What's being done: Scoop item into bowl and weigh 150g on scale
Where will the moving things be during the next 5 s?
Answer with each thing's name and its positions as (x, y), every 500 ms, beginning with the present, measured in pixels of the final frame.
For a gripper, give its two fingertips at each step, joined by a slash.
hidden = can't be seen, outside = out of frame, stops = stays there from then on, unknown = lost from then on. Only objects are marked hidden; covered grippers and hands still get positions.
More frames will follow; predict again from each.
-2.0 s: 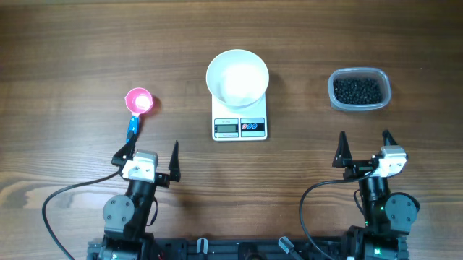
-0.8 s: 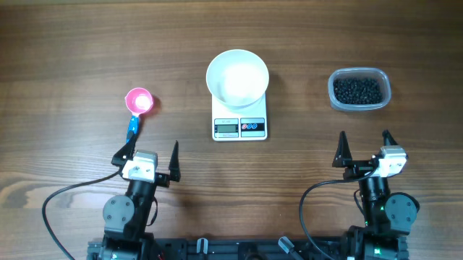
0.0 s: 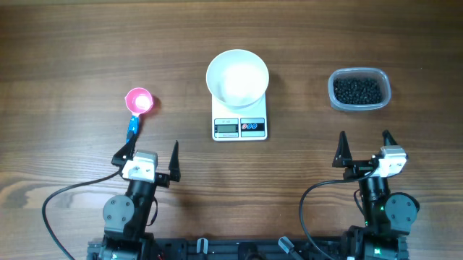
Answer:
robot's left gripper: (137, 135)/(176, 142) (137, 135)/(176, 142) (137, 135)/(176, 142) (137, 135)/(176, 142) (137, 135)/(176, 142) (137, 135)/(176, 142) (145, 133)/(183, 143) (154, 98)/(191, 114) (142, 79)/(176, 84) (125, 82)/(160, 82) (111, 97)/(138, 91)
robot's right gripper: (343, 132)/(383, 131) (343, 132)/(383, 131) (343, 132)/(383, 131) (343, 132)/(383, 131) (343, 132)/(383, 131) (343, 132)/(383, 131) (343, 132)/(383, 131) (341, 133)/(380, 132) (341, 108)/(377, 109) (340, 71)/(371, 79) (332, 73)/(358, 82)

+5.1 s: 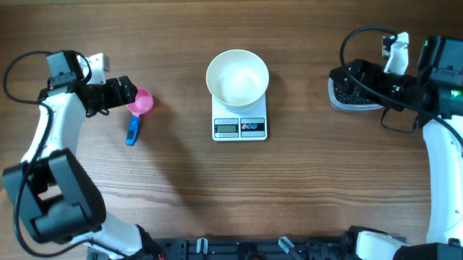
pink scoop with blue handle: (137, 110) (137, 110) (135, 97) (131, 71) (163, 53) (211, 55) (223, 64) (223, 64) (225, 65) (251, 53) (298, 40)
robot's left gripper: (111, 96)/(137, 91) (123, 98)/(139, 94) (141, 99)/(141, 99) (117, 68)/(117, 68) (169, 58)/(169, 57) (210, 68)/(210, 68) (217, 75)/(217, 75) (217, 75)/(217, 75) (217, 80)/(218, 69) (210, 84)/(223, 52) (198, 70)/(216, 61)
robot's right gripper: (332, 73)/(359, 83) (332, 74)/(359, 84) (333, 75)/(360, 85) (326, 63)/(351, 71) (251, 57)/(275, 57) (224, 71)/(243, 71) (228, 70)/(237, 70) (232, 72)/(238, 73) (234, 73)/(236, 73) (255, 60)/(257, 61) (316, 45)/(318, 46)

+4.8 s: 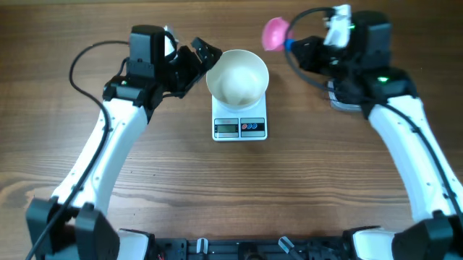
pink scoop with blue handle: (284, 38) (318, 43) (318, 46) (319, 49) (320, 50) stops
robot's left gripper: (198, 73)/(221, 53) (225, 97)/(225, 97) (246, 128)/(246, 128) (248, 125)/(248, 125) (246, 123)/(246, 123) (251, 126)/(251, 126) (247, 125)/(247, 125) (247, 125)/(247, 125) (245, 124)/(245, 124) (245, 124)/(245, 124) (239, 115)/(239, 115)
robot's right gripper: (295, 46)/(297, 47) (327, 54)/(329, 54) (326, 56)/(328, 57) (327, 59)/(329, 59) stops

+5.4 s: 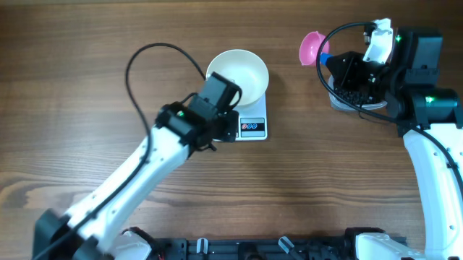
pink scoop with blue handle: (322, 53) (322, 53) (322, 54) (322, 55) (322, 55) (322, 56) (321, 58) (321, 59) (321, 60) (322, 61) (329, 64)
robot's left gripper: (226, 121)/(226, 121) (191, 140)/(191, 140) (211, 142)/(212, 142) (192, 134)/(224, 146) (192, 132)/(222, 151) (190, 139)/(218, 159) (190, 137)/(219, 157) (195, 124)/(223, 146) stops
robot's right gripper: (329, 62)/(331, 62) (329, 62)/(332, 63) (329, 63)/(331, 63) (329, 63)/(331, 63) (329, 63)/(331, 63) (329, 64)/(331, 65) (329, 67)/(331, 67) (329, 67)/(331, 67) (329, 68)/(331, 68) (329, 68)/(331, 69) (335, 71)/(337, 71)

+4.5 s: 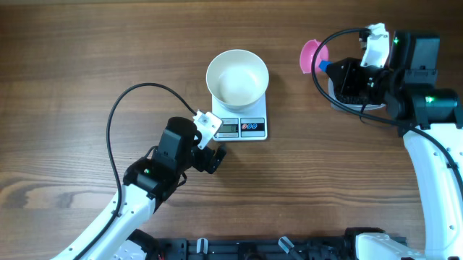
pink scoop with blue handle: (322, 61) (329, 64) (357, 74) (370, 81) (383, 87) (376, 88) (368, 89) (364, 90) (361, 91) (365, 92) (371, 91)
robot's right gripper: (329, 68)/(331, 69) (335, 71)/(337, 71) (362, 81)/(365, 81) (387, 91)/(390, 92) (385, 89)/(388, 89) (374, 93)/(377, 93) (362, 102)/(365, 102) (361, 102)/(363, 102) (356, 102)/(359, 103) (366, 105)/(367, 106) (380, 104)/(381, 105)

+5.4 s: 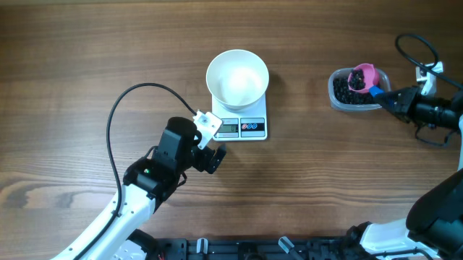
pink scoop with blue handle: (369, 83) (332, 75) (292, 70) (259, 82) hidden hidden hidden (351, 65) hidden hidden hidden
robot's right gripper: (376, 98)/(377, 99) (351, 93)/(351, 93) (299, 81)/(300, 81) (268, 95)/(269, 95) (254, 94)/(256, 93) (250, 93)/(253, 91) (264, 83)/(266, 82) (361, 82)/(364, 81) (362, 101)/(365, 100) (360, 101)/(362, 101) (343, 102)/(345, 102)

